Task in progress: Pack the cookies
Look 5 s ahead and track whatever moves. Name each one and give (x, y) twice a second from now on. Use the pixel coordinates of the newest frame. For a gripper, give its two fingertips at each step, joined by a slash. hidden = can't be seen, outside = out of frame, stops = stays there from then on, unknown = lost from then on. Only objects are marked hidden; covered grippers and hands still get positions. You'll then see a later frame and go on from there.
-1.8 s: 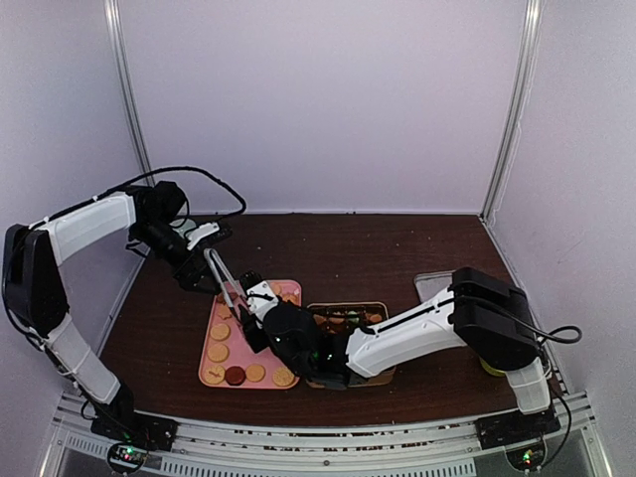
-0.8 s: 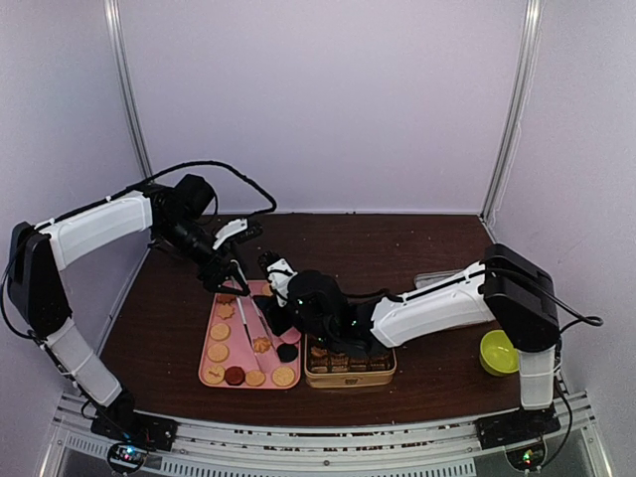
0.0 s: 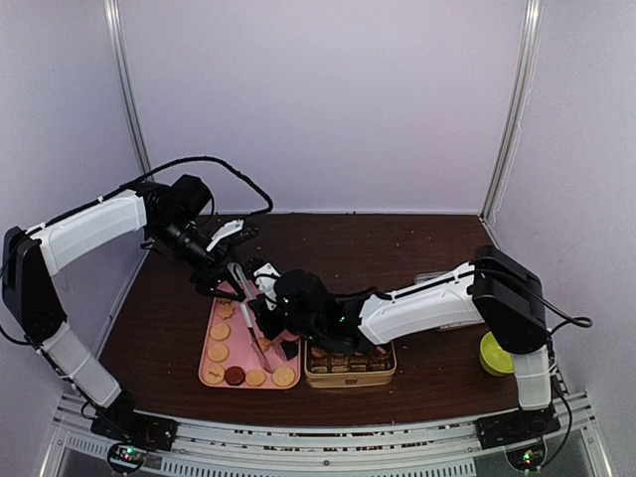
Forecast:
white-handled tongs: (255, 316) (263, 298) (248, 259) (233, 264) (228, 265) (228, 263) (226, 262) (227, 261) (229, 277) (231, 277) (237, 277)
robot's left gripper: (247, 278)/(244, 299) (233, 269)/(227, 293) (234, 270)/(220, 283) (232, 271)/(220, 276) (226, 274)/(225, 275) (223, 281)/(223, 282) (220, 282)/(219, 283) (221, 282)/(220, 283) (223, 300)/(222, 300) (229, 296)/(229, 297) (234, 295)/(234, 296)
robot's right gripper: (251, 303)/(259, 298) (262, 293)/(264, 292) (246, 241)/(248, 240) (230, 241)/(232, 240) (228, 240)/(230, 239) (233, 239)/(235, 238) (236, 236)/(238, 234) (240, 231)/(242, 230) (245, 265)/(271, 238) (270, 278)/(293, 251) (235, 276)/(254, 251)

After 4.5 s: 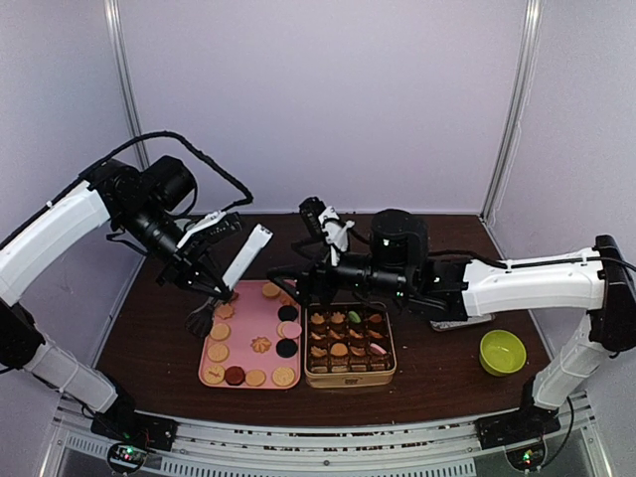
white-handled tongs: (232, 277) (238, 277) (241, 277) (248, 282) (265, 293) (266, 303) (265, 305) (263, 305) (263, 307) stops
robot's left gripper: (230, 296)/(229, 297) (234, 295)/(234, 296) (233, 300)/(232, 301) (235, 291)/(229, 306) (189, 250)/(193, 272) (186, 247)/(193, 273) (184, 245)/(193, 272) (184, 245)/(193, 272) (179, 243)/(190, 269) stops
robot's right gripper: (267, 277)/(290, 249) (234, 276)/(251, 252) (223, 277)/(233, 263) (231, 283)/(238, 274) (249, 296)/(260, 285) (250, 303)/(263, 292) (249, 308)/(264, 296) (248, 306)/(263, 295) (249, 312)/(264, 302) (249, 313)/(263, 302) (248, 317)/(260, 306)

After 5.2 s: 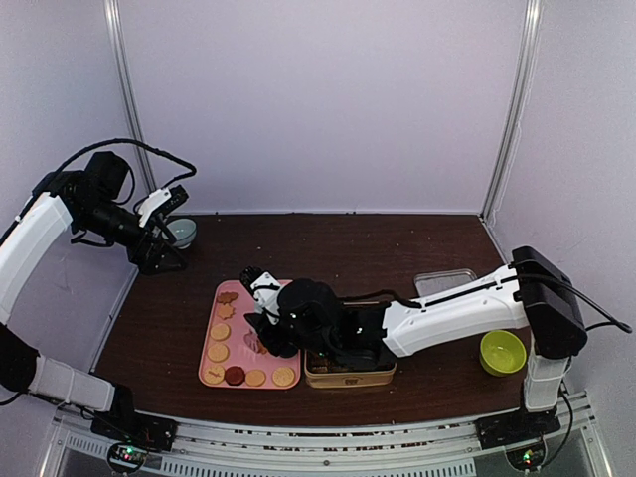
white-handled tongs: (261, 312) (275, 293) (304, 276) (328, 308) (337, 320) (325, 310) (309, 295) (290, 291) (285, 294) stops
orange swirl cookie: (262, 346) (268, 331) (283, 320) (309, 352) (319, 364) stops
robot's left gripper: (175, 242)/(186, 266) (170, 243)/(183, 264) (170, 251)/(183, 267) (176, 250)/(188, 263) (176, 247)/(188, 261) (173, 244)/(186, 259) (173, 245)/(185, 259) (166, 248)/(179, 261) stops
robot's right gripper: (248, 317)/(260, 305) (248, 294)/(262, 282) (307, 277)/(321, 267) (321, 305)/(334, 297) (322, 320)/(336, 311) (322, 320)/(338, 309) (307, 292)/(324, 281) (266, 277)/(282, 266) (266, 289)/(280, 277) (266, 296)/(280, 284) (270, 295)/(284, 283)

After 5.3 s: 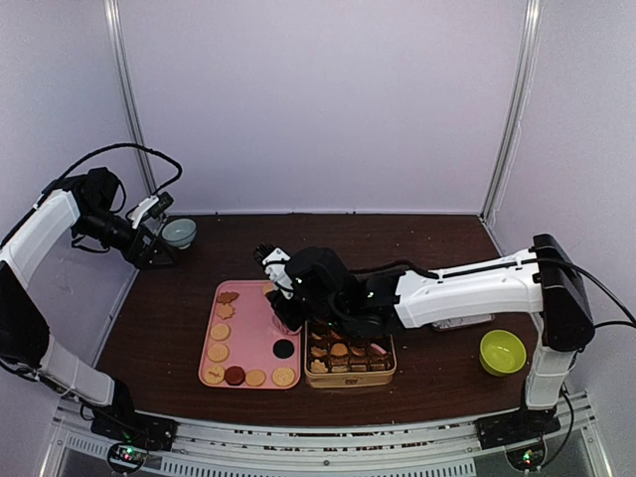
white-handled tongs: (282, 299) (283, 288) (285, 283) (285, 282) (287, 280) (287, 279) (285, 279) (285, 283) (284, 283) (286, 280) (320, 273)
round pink cookie: (291, 327) (294, 321) (295, 319) (295, 319) (295, 320) (295, 321) (294, 322) (294, 322) (294, 322) (295, 321) (316, 319)
robot's right gripper: (270, 296)/(283, 283) (271, 285)/(283, 274) (272, 280)/(286, 267) (273, 280)/(286, 267) (275, 276)/(287, 265) (274, 276)/(286, 265) (273, 274)/(285, 263) (273, 281)/(286, 268) (272, 279)/(284, 268) (273, 276)/(284, 266) (305, 269)/(317, 258)

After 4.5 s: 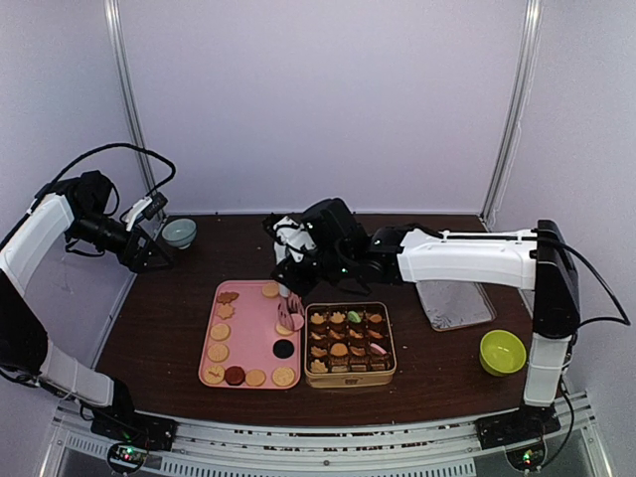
white-handled tongs: (286, 280) (320, 273) (338, 315) (337, 311) (331, 297) (328, 299) (330, 300) (296, 281) (271, 257) (276, 257) (278, 262)
round pink cookie: (295, 321) (316, 319) (336, 361) (334, 358) (334, 357) (335, 358) (338, 362) stops
robot's right gripper: (273, 276)/(284, 266) (305, 269)/(317, 258) (324, 314)/(336, 302) (325, 310)/(341, 296) (311, 294)/(325, 282) (310, 299)/(322, 288) (326, 303)/(337, 293) (319, 297)/(331, 286) (259, 260)/(274, 250) (260, 239)/(275, 231) (272, 256)/(286, 248)

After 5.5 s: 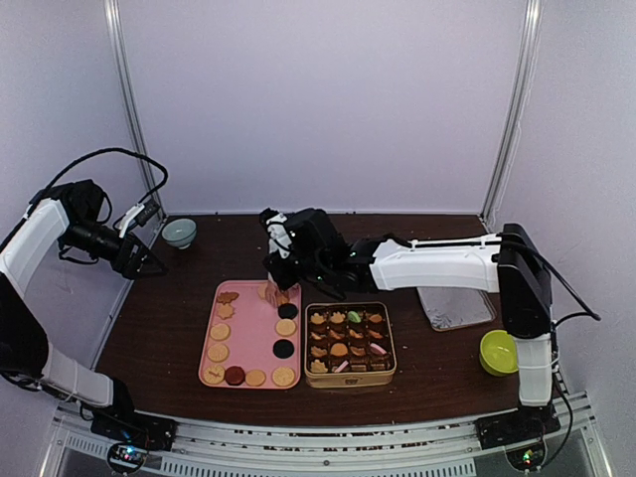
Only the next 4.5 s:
white-handled tongs: (277, 265) (252, 291) (253, 271) (262, 271) (262, 276) (261, 278) (268, 261) (341, 279) (374, 308) (378, 315)
orange swirl cookie: (281, 299) hidden (269, 311) (269, 311) (270, 311) (267, 313) (268, 299) (324, 320) (353, 355) (360, 365)
robot's right gripper: (264, 265)/(277, 257) (239, 293)/(251, 283) (243, 265)/(258, 254) (251, 269)/(266, 258) (252, 271)/(266, 260) (250, 274)/(262, 265) (249, 268)/(261, 259) (330, 260)/(343, 251) (362, 312)/(374, 303) (361, 314)/(375, 304)

